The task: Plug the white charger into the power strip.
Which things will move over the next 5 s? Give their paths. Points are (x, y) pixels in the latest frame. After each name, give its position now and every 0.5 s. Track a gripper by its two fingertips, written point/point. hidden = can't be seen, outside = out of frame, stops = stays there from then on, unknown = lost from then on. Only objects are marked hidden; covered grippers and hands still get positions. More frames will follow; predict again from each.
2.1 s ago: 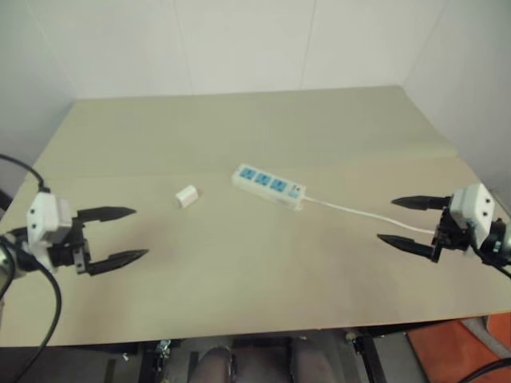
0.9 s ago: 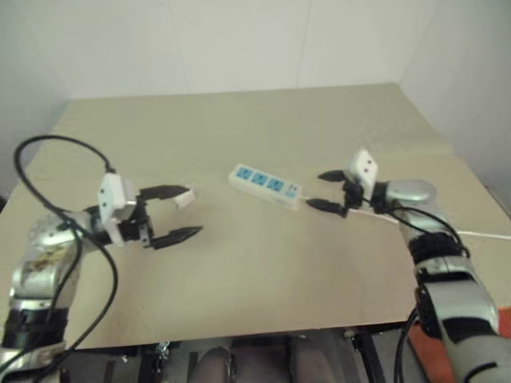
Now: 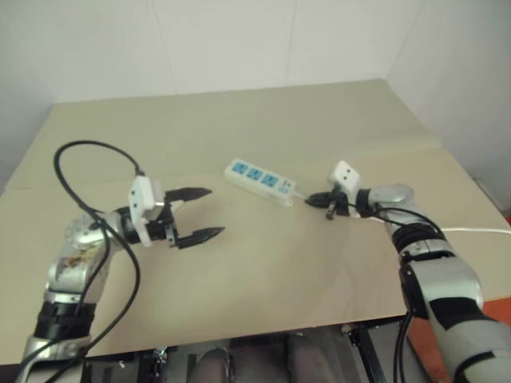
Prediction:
white power strip with blue sockets: (260, 183) (273, 198) (288, 203) (288, 203) (287, 203) (286, 203) (285, 203) (278, 214) (270, 226) (258, 242) (251, 247)
left gripper: (213, 191)/(226, 228) (209, 191)/(222, 227) (211, 187)/(224, 223) (209, 188)/(221, 224) (207, 190)/(218, 226) (205, 192)/(217, 228) (204, 192)/(216, 229) (200, 179)/(216, 213) (196, 162)/(216, 194) (176, 149)/(203, 175) (161, 168)/(188, 190)
right gripper: (307, 198)/(304, 202) (323, 215)/(320, 219) (339, 210)/(327, 227) (330, 202)/(315, 224) (316, 197)/(301, 219) (312, 197)/(297, 219) (311, 198)/(296, 219) (305, 205)/(294, 229) (296, 214)/(290, 240) (283, 226)/(282, 255) (276, 230)/(276, 259)

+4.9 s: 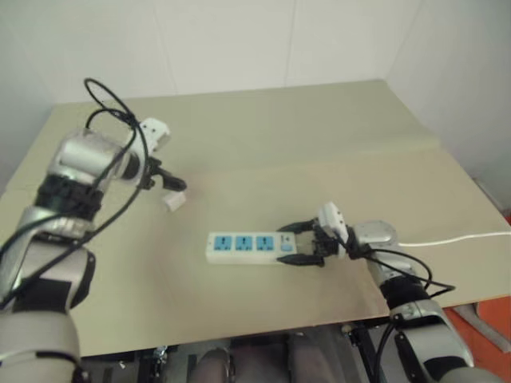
white power strip with blue sockets: (252, 248) (249, 244) (248, 243) (248, 243) (252, 248) (249, 252) (246, 257) (243, 259) (242, 259) (239, 260) (234, 263)
white charger: (174, 200) (172, 201) (172, 201) (181, 188) (197, 158) (229, 183) (254, 220) (264, 238) (262, 245) (258, 249) (252, 253)
left gripper: (161, 164)/(187, 188) (162, 185)/(191, 196) (164, 194)/(194, 203) (180, 177)/(198, 186) (202, 141)/(210, 151) (235, 165)/(240, 175) (264, 205)/(266, 216) (274, 225)/(276, 236) (272, 232)/(274, 243) (268, 237)/(271, 248) (260, 240)/(263, 252)
right gripper: (276, 231)/(276, 259) (275, 229)/(273, 258) (275, 227)/(271, 256) (275, 227)/(272, 256) (277, 231)/(277, 261) (274, 234)/(275, 264) (272, 238)/(271, 269) (270, 239)/(269, 271) (269, 239)/(267, 271) (266, 240)/(264, 272) (260, 243)/(259, 274)

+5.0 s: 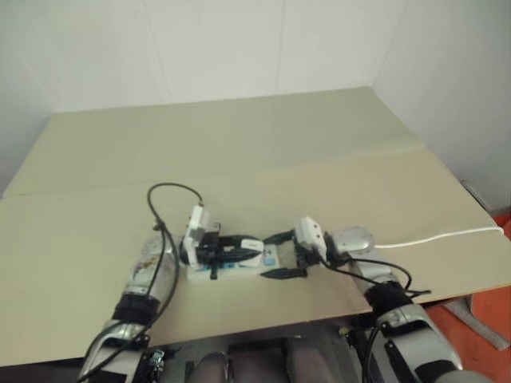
white power strip with blue sockets: (234, 263) (232, 264) (232, 264) (232, 264) (232, 265) (232, 265) (236, 265) (243, 265) (251, 265) stops
white charger: (252, 253) (244, 254) (244, 256) (244, 258) (244, 259) (244, 260) (248, 261) (256, 261) (265, 261) (269, 260) (269, 260)
left gripper: (260, 240)/(263, 252) (248, 239)/(252, 253) (250, 242)/(255, 257) (248, 244)/(254, 259) (248, 246)/(254, 261) (249, 247)/(254, 262) (239, 243)/(241, 277) (210, 229)/(215, 264) (177, 208)/(185, 243) (159, 216)/(168, 253) (162, 215)/(171, 252)
right gripper: (260, 243)/(259, 274) (256, 243)/(258, 274) (256, 243)/(258, 274) (255, 244)/(257, 275) (255, 244)/(257, 275) (255, 245)/(256, 276) (259, 246)/(260, 276) (279, 235)/(283, 270) (305, 222)/(311, 262) (338, 222)/(347, 266) (341, 229)/(350, 272)

